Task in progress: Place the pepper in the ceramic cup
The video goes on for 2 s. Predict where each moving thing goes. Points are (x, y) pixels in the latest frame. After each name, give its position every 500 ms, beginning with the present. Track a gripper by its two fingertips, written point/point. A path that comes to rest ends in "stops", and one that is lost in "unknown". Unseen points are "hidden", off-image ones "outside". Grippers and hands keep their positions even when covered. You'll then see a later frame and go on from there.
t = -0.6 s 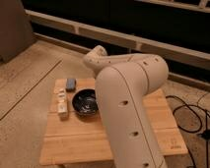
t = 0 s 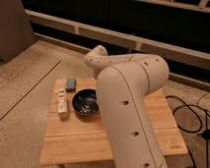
robot gripper: (103, 89)/(112, 86) (104, 88)/(115, 84) (106, 86)/(115, 82) (107, 84)/(116, 80) (108, 82)/(117, 77)

